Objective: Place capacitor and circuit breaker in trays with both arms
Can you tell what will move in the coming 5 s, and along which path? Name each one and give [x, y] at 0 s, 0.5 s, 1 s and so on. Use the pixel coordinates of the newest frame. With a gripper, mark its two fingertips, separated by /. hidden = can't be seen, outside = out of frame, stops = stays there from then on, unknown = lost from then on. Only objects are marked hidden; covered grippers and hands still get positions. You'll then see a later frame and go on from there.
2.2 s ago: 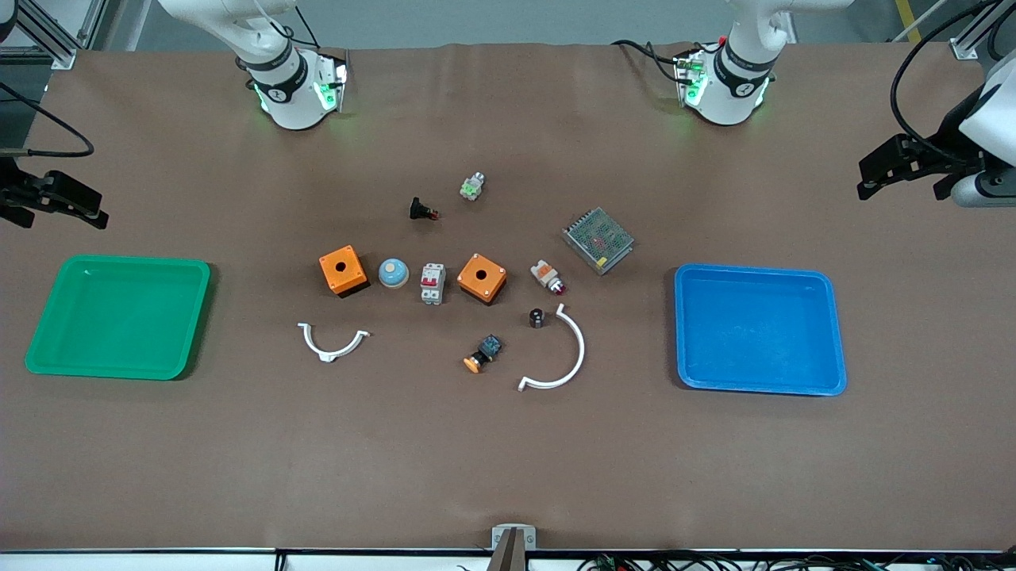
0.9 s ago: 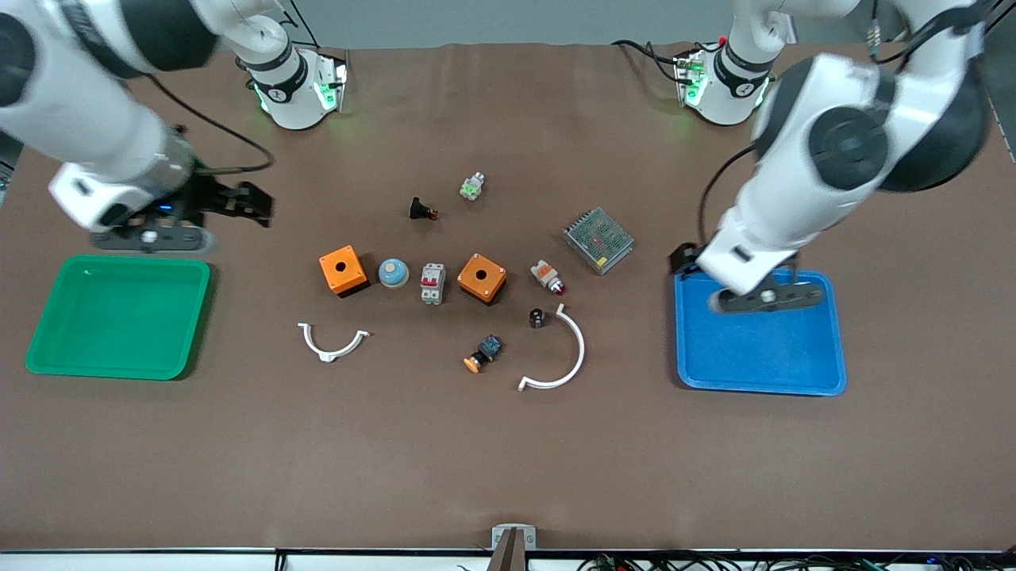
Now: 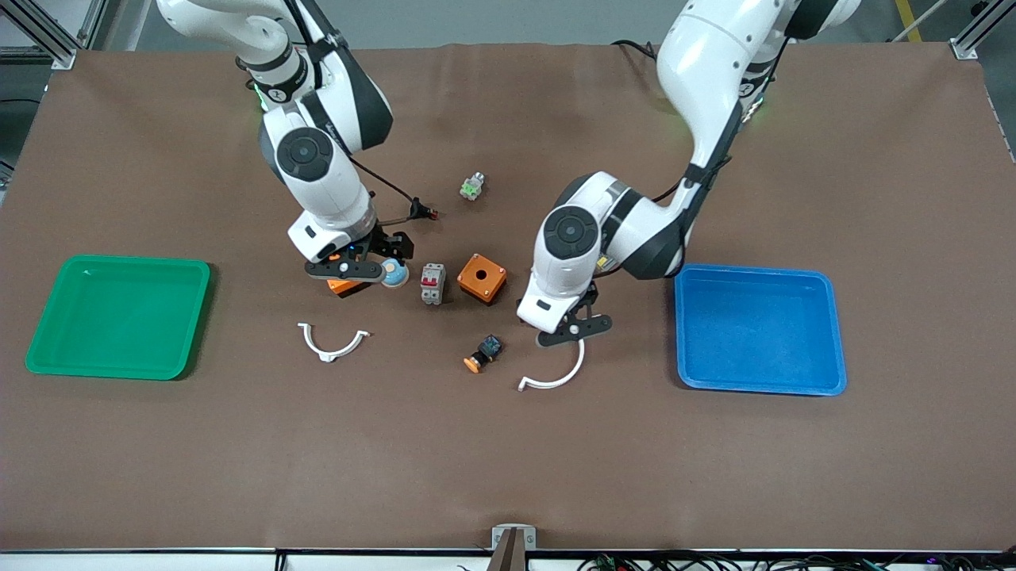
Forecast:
white circuit breaker with red switch: [432, 284] [432, 284] [432, 284] [432, 284] [432, 284] [431, 284] [430, 284] [324, 287] [194, 291] [121, 302] [110, 312]
robot's left gripper: [535, 319]/[571, 309] [529, 316]/[560, 309] [527, 318]/[552, 312] [532, 316]/[548, 312] [530, 322]/[545, 318] [577, 344]/[593, 338] [691, 369]/[707, 361] [750, 362]/[765, 355] [748, 336]/[763, 330] [759, 327]/[774, 321] [757, 337]/[797, 323]
robot's right gripper: [357, 260]/[402, 262] [388, 264]/[431, 264] [404, 269]/[445, 269] [413, 275]/[450, 276] [417, 278]/[448, 279] [425, 281]/[442, 282] [421, 280]/[439, 281] [351, 263]/[371, 265] [182, 287]/[205, 287] [94, 301]/[115, 301] [88, 314]/[108, 314]

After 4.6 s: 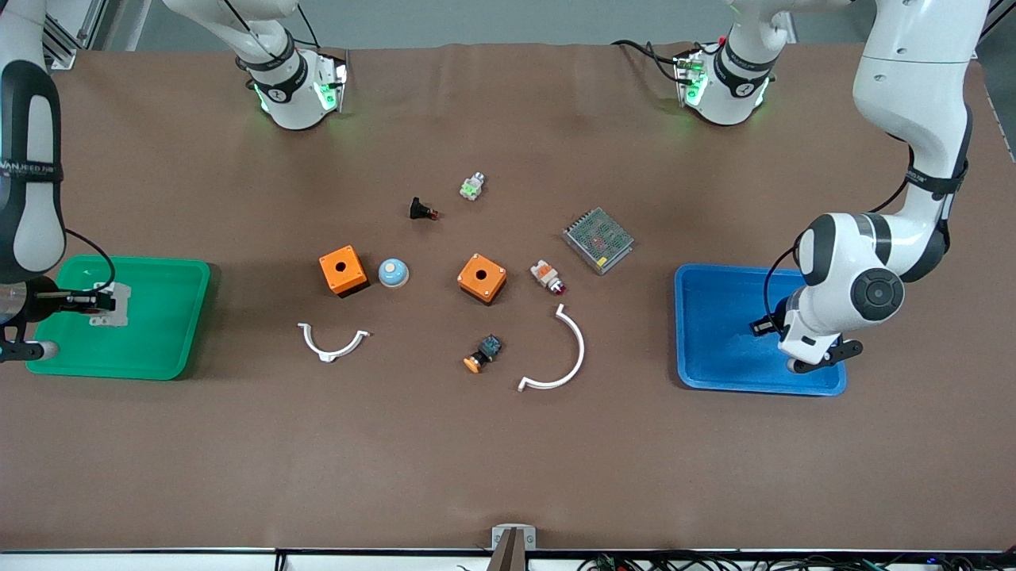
white circuit breaker with red switch: [110, 305] [110, 314] [117, 316] [127, 317] stops
robot's left gripper: [757, 328]/[777, 321] [764, 338]/[806, 323] [828, 324]/[882, 306] [881, 274]/[951, 266] [892, 241]/[965, 233] [896, 219]/[972, 216] [888, 208]/[963, 205] [867, 194]/[941, 194] [870, 192]/[945, 191] [865, 192]/[939, 192] [865, 195]/[935, 194]
robot's right gripper: [90, 305]/[111, 305] [90, 315]/[110, 315] [100, 315]/[118, 316] [109, 317]/[128, 317] [103, 317]/[133, 318] [65, 315]/[111, 315] [40, 283]/[90, 284] [50, 238]/[104, 242] [109, 200]/[167, 205] [106, 188]/[167, 191] [69, 183]/[132, 189]

